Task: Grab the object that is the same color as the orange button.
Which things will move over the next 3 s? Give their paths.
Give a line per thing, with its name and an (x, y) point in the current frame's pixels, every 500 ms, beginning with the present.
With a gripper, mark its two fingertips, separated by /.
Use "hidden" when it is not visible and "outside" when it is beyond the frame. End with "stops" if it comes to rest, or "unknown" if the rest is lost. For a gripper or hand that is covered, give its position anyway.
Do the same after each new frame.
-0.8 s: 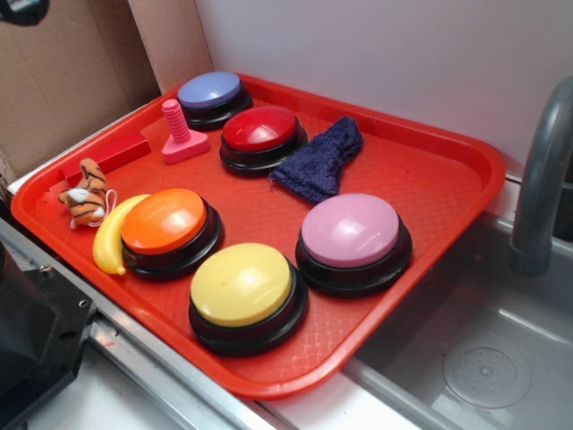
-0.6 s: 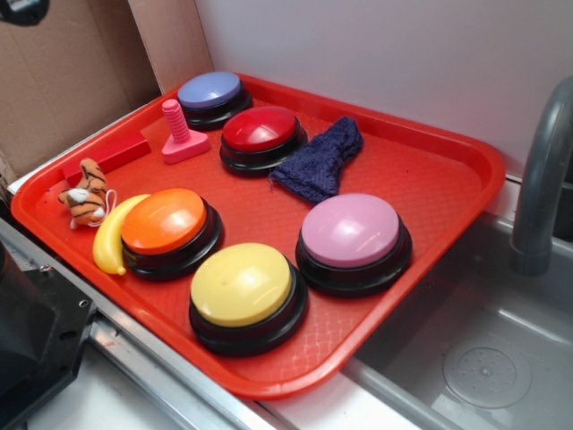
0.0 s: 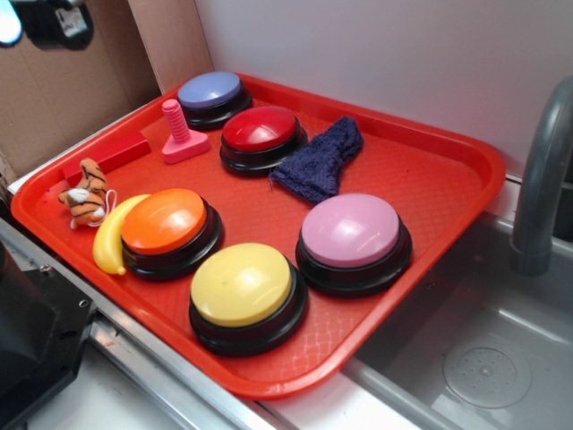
orange tiger plush toy: (87, 194) (87, 194) (87, 194) (87, 194) (86, 192) (86, 186) (85, 180)
robot's right gripper: (17, 47)/(75, 48) (38, 107)/(105, 95) (42, 155)/(109, 139) (66, 183)/(130, 165) (70, 199)/(131, 180) (75, 200)/(122, 184) (85, 192)/(113, 181)

